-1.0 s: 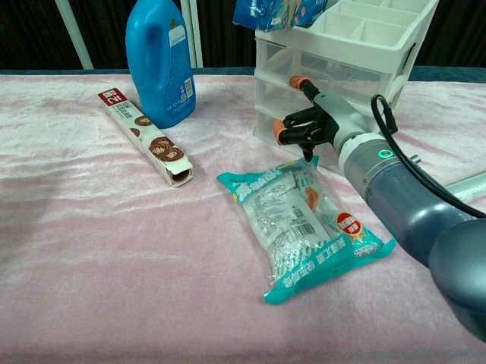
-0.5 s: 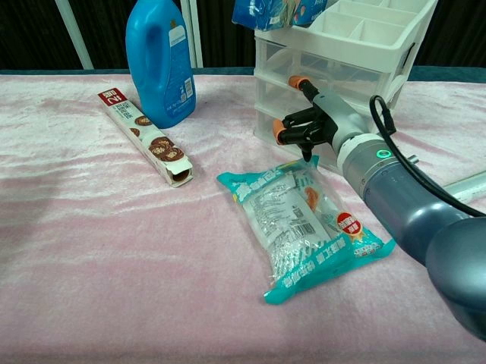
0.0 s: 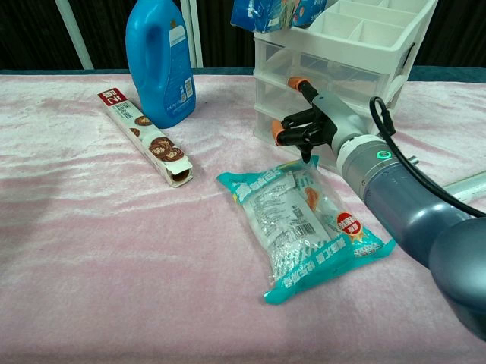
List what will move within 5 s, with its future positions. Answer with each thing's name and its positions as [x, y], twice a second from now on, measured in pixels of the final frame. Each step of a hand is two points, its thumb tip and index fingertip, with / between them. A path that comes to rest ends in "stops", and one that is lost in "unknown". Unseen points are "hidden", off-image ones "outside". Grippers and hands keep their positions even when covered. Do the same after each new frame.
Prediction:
clear plastic drawer: [327, 71] [324, 72] [320, 75] [317, 78] [311, 81] [306, 84] [300, 89] [295, 94] [291, 98] [290, 102] [290, 102]
robot hand: [276, 124]/[290, 81] [271, 126]/[286, 83] [265, 129]/[279, 86] [259, 133]/[274, 89] [251, 139]/[265, 93] [245, 144]/[258, 97] [240, 152]/[252, 103] [236, 161]/[247, 111] [233, 167]/[245, 117] [240, 186]/[247, 133] [251, 218]/[249, 160]

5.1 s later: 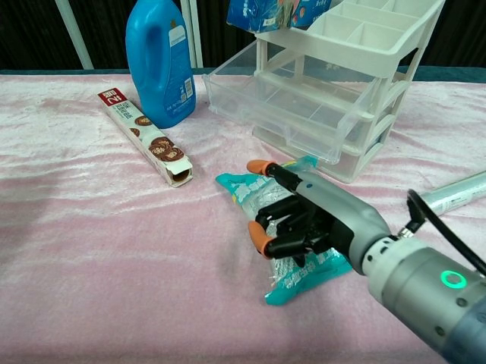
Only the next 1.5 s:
robot hand: [253, 224]/[249, 165] [362, 232]/[337, 180] [468, 223]/[424, 187] outside

